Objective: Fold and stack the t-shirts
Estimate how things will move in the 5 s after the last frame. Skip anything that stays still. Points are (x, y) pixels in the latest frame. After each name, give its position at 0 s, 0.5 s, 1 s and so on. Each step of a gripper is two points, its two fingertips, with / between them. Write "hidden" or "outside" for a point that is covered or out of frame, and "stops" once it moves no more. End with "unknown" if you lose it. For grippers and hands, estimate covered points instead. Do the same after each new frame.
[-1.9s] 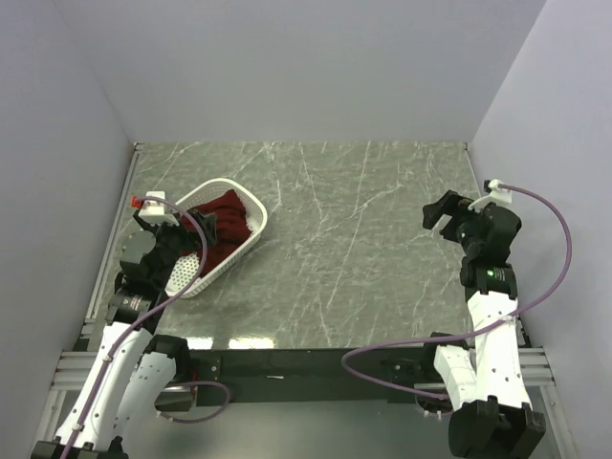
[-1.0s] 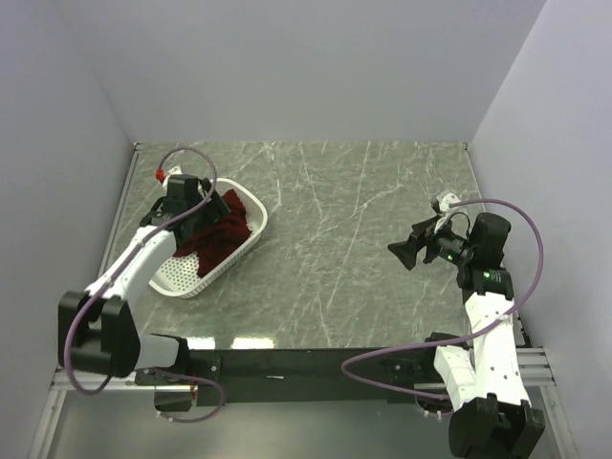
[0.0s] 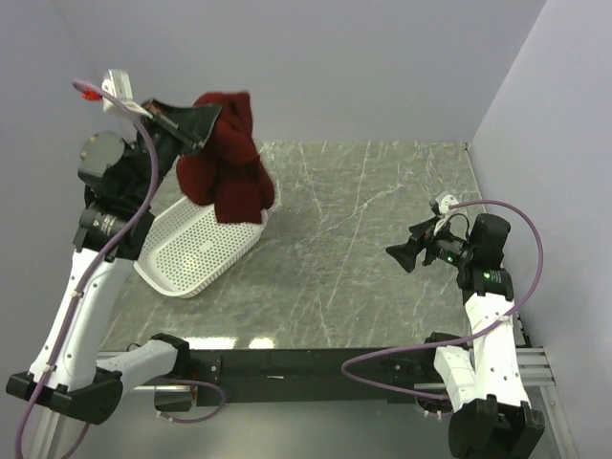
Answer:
dark red t-shirt: (228, 161) (318, 183) (319, 242) (315, 255) stops
white perforated basket: (198, 237) (198, 237) (198, 237) (198, 237) (198, 237) (192, 239) (175, 236) (152, 187) (146, 178) stops
robot's left gripper: (218, 105)/(218, 105) (306, 119)/(306, 119) (300, 197)/(328, 198) (241, 215)/(274, 213) (228, 240)/(259, 249) (223, 247)/(248, 260) (222, 249)/(223, 250) (194, 178)/(196, 178) (190, 174)/(192, 175) (176, 162)/(192, 165) (180, 149)/(217, 157)
robot's right gripper: (387, 247)/(408, 228) (389, 246)/(411, 227) (392, 245)/(414, 227) (392, 245)/(414, 227) (392, 245)/(414, 227) (392, 245)/(413, 227) (391, 246)/(413, 227) (391, 246)/(412, 227) (390, 246)/(411, 229) (393, 245)/(414, 228) (385, 267)/(400, 241)

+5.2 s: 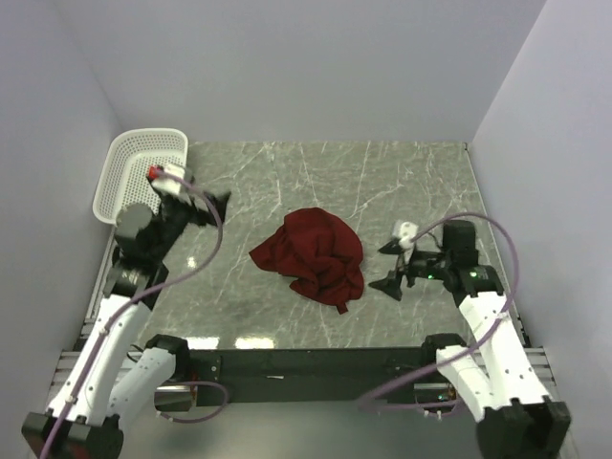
dark red t-shirt: (315, 255) (315, 255) (315, 255) (317, 253) (327, 244) (331, 242) (340, 238) (372, 221) (404, 215) (346, 246) (308, 273)
robot's left gripper: (195, 178)/(230, 191) (188, 222)/(221, 230) (186, 224)/(220, 230) (210, 225)/(238, 239) (250, 235)/(270, 253) (293, 240)/(317, 259) (312, 232)/(312, 232) (296, 185)/(296, 185) (377, 223)/(377, 223) (287, 247)/(287, 247) (248, 271)/(248, 271)
robot's right gripper: (369, 282)/(378, 252) (322, 302)/(324, 275) (310, 292)/(316, 275) (325, 231)/(325, 231) (356, 184)/(356, 184) (360, 185)/(360, 185) (380, 183)/(380, 183) (428, 151)/(428, 151) (525, 109)/(525, 109) (328, 136)/(328, 136) (256, 179)/(269, 167)

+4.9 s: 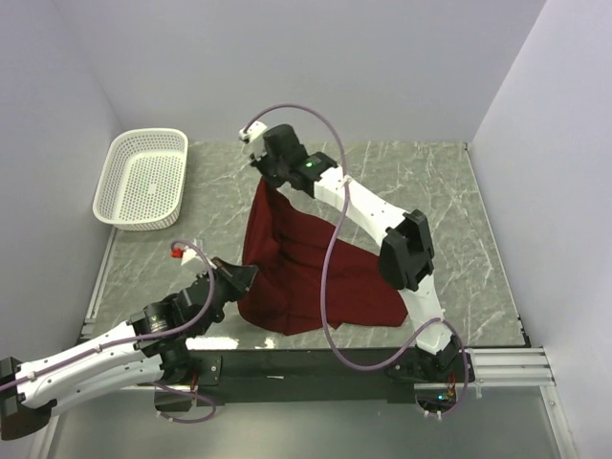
dark red t-shirt: (308, 272) (310, 276) (306, 277) (306, 277) (306, 277) (306, 277) (305, 275) (301, 268) (300, 265) (301, 254) (303, 241)
robot's left gripper: (255, 267)/(255, 267) (217, 273)/(236, 256) (259, 223)/(288, 219) (320, 217)/(338, 208) (322, 227)/(336, 221) (322, 224)/(327, 223) (320, 214)/(320, 214) (293, 172)/(293, 172) (260, 160)/(260, 160) (249, 155)/(249, 155) (240, 145)/(240, 145)
robot's right gripper: (266, 175)/(268, 174) (305, 199)/(321, 181) (374, 253)/(387, 242) (390, 241)/(404, 232) (392, 239)/(406, 231) (392, 239)/(406, 231) (391, 250)/(403, 241) (399, 285)/(411, 273) (401, 282)/(411, 272) (407, 262)/(407, 262) (415, 195)/(415, 195)

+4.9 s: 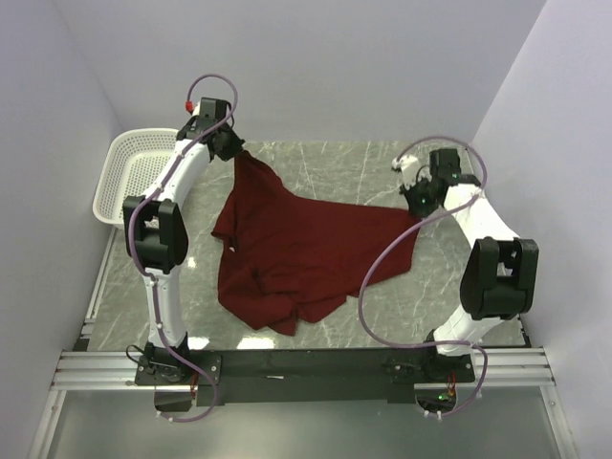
dark red t-shirt: (301, 246) (311, 224) (319, 206) (319, 206) (319, 206) (319, 206) (318, 207) (318, 208) (311, 218) (310, 224) (310, 226)
robot's left gripper: (241, 150)/(241, 150) (230, 130)/(230, 130) (229, 139)/(247, 123) (217, 201)/(243, 193) (190, 231)/(220, 223) (187, 236)/(217, 229) (225, 246)/(247, 247) (247, 260)/(267, 262) (228, 252)/(251, 248) (219, 254)/(242, 246) (226, 254)/(249, 246)
robot's right gripper: (412, 214)/(412, 214) (423, 133)/(423, 133) (390, 202)/(403, 191) (367, 295)/(366, 276) (350, 284)/(355, 271) (346, 284)/(354, 276) (337, 276)/(337, 276) (325, 288)/(325, 288) (289, 330)/(289, 330) (336, 276)/(339, 260) (398, 243)/(408, 239)

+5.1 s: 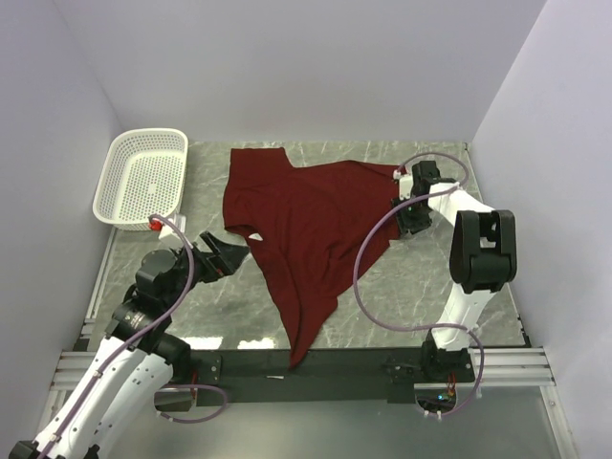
dark red t-shirt: (310, 226) (310, 226) (313, 227) (322, 230) (333, 238) (341, 244) (341, 244) (341, 244) (341, 244) (338, 247) (334, 253)
robot's left gripper: (225, 254)/(248, 248) (226, 258)/(248, 251) (228, 260)/(250, 253) (227, 260)/(248, 253) (237, 266)/(257, 258) (260, 298)/(279, 289) (289, 267)/(306, 261) (276, 271)/(293, 267) (276, 272)/(282, 270) (241, 281)/(241, 281) (210, 283)/(237, 262)
robot's right gripper: (399, 236)/(410, 233) (393, 231)/(403, 230) (396, 238)/(396, 238) (430, 232)/(430, 232) (470, 279)/(470, 279) (477, 292)/(477, 292) stops

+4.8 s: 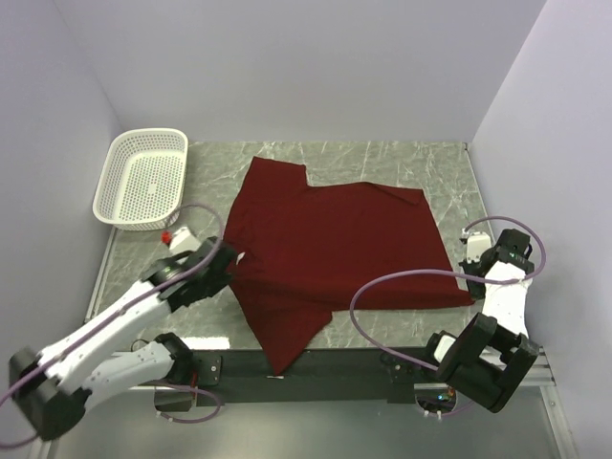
robot's left gripper: (220, 281)/(225, 277) (220, 273)/(249, 256) (238, 222)/(263, 210) (240, 176)/(260, 166) (241, 181)/(261, 172) (241, 186)/(261, 177) (241, 181)/(261, 173) (249, 171)/(266, 161) (256, 164)/(267, 154) (256, 160)/(265, 152) (265, 164)/(266, 163)
robot's right gripper: (474, 297)/(474, 297) (463, 288)/(477, 283) (425, 240)/(434, 233) (418, 195)/(427, 189) (406, 197)/(413, 191) (413, 194)/(413, 194) (420, 162)/(420, 162) (414, 160)/(414, 160) (417, 165)/(417, 165) stops

